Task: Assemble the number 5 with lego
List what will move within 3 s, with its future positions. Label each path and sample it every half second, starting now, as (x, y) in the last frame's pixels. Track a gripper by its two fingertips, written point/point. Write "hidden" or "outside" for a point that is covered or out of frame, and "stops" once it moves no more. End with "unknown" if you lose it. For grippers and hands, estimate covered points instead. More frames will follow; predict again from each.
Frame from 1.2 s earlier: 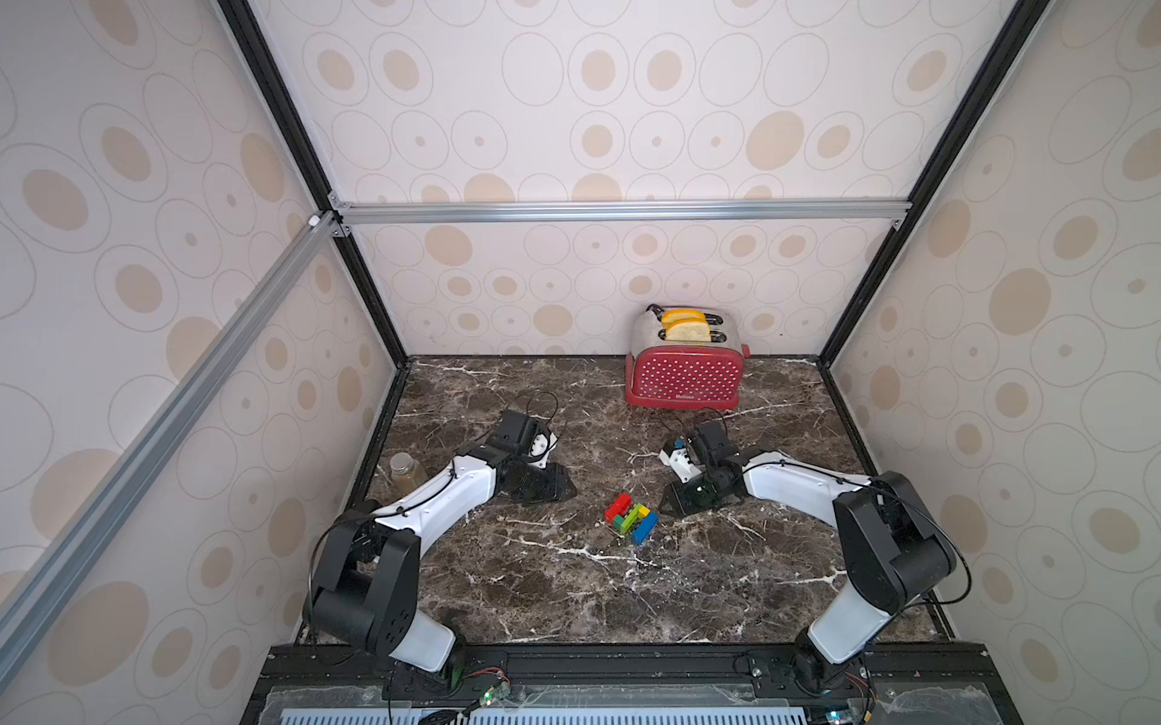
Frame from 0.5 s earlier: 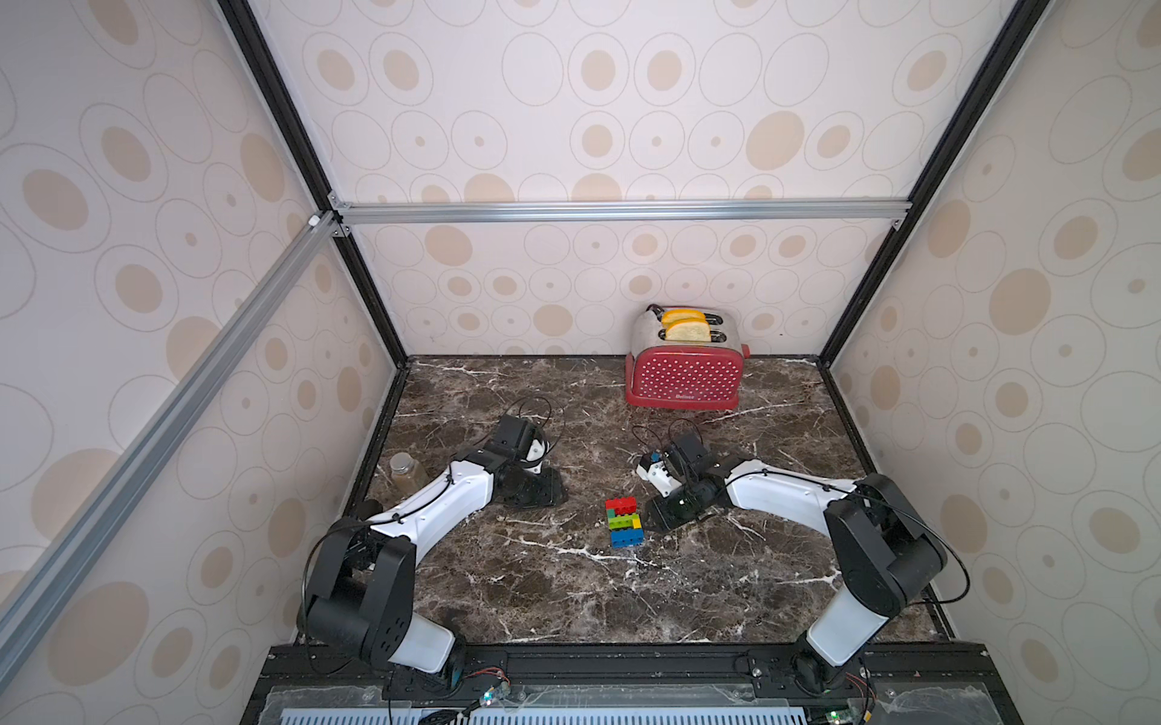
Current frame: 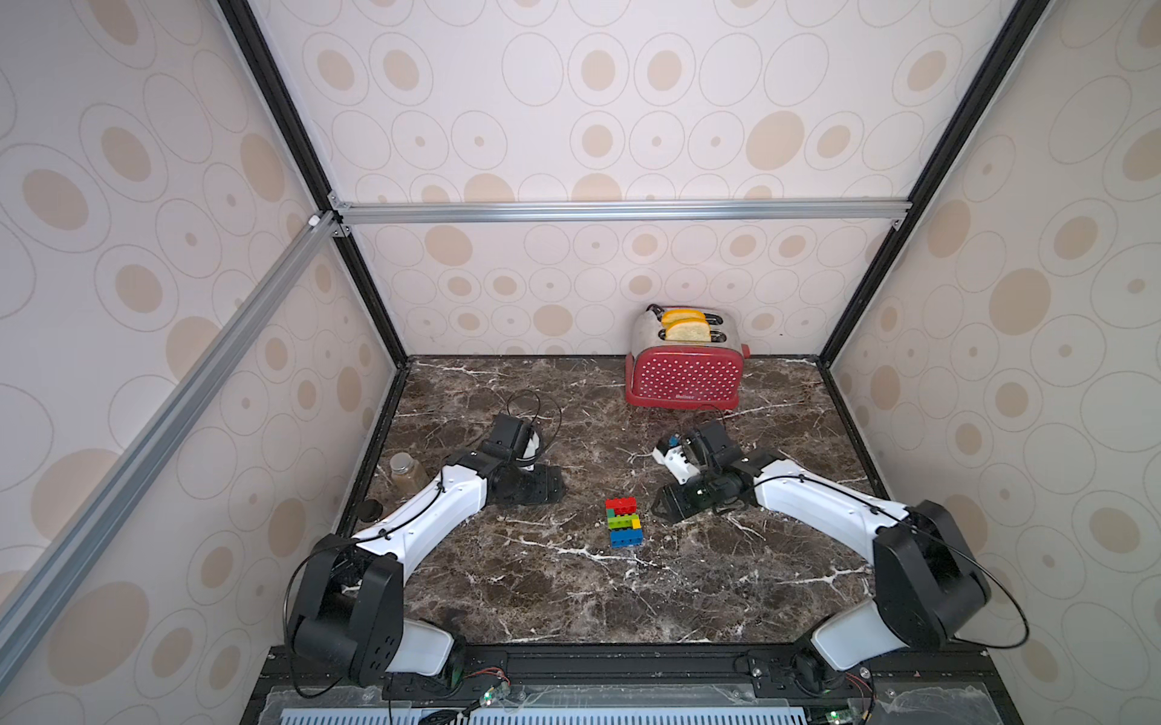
robot's left gripper: (528, 496)/(564, 489) (467, 435)/(513, 428) (421, 466)/(465, 458) (435, 456)/(478, 450) (435, 452)/(479, 447) (422, 459)/(466, 449) (425, 455)/(469, 447)
robot's right gripper: (653, 509)/(673, 504) (738, 442)/(781, 450) (788, 467)/(835, 477) (767, 459)/(812, 463) stops

